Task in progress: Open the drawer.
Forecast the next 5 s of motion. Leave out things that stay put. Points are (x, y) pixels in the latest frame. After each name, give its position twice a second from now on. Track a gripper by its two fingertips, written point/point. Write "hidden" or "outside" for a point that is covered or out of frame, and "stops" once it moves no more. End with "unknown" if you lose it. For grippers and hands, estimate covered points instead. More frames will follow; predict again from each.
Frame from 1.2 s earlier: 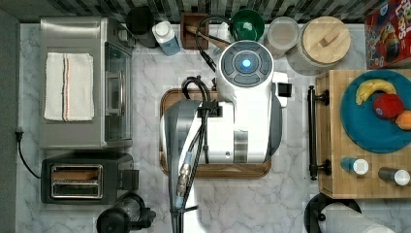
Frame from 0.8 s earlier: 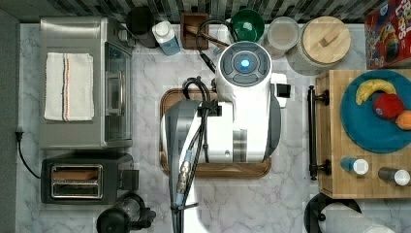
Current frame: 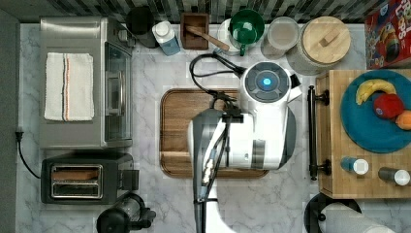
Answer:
wooden drawer with black handle: (365, 134) (365, 134) (365, 134) (365, 134) (365, 134) (365, 134) (365, 134) (357, 134) (344, 134) (322, 134) (311, 134)
bag of potato chips: hidden hidden hidden hidden hidden hidden hidden hidden (336, 120) (320, 120) (308, 120)
cream rectangular bar: hidden hidden hidden hidden hidden hidden hidden hidden (329, 156) (313, 156) (301, 156)
gripper: (271, 117)/(240, 108) (307, 120)/(275, 117) (335, 116)/(304, 116) (328, 117)/(299, 115) (326, 121)/(298, 120) (325, 125)/(297, 124) (320, 130)/(294, 127) (317, 132)/(291, 128) (301, 127)/(275, 124) (273, 125)/(248, 122) (250, 124)/(224, 122)

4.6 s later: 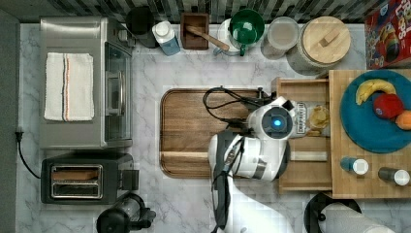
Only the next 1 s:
wooden drawer with black handle: (316, 134) (309, 134) (303, 134)
bag of potato chips: (314, 120) (307, 120) (300, 120)
cream rectangular bar: (307, 156) (300, 156) (293, 156)
gripper: (267, 125)/(242, 121) (250, 124)/(224, 122) (250, 126)/(225, 123)

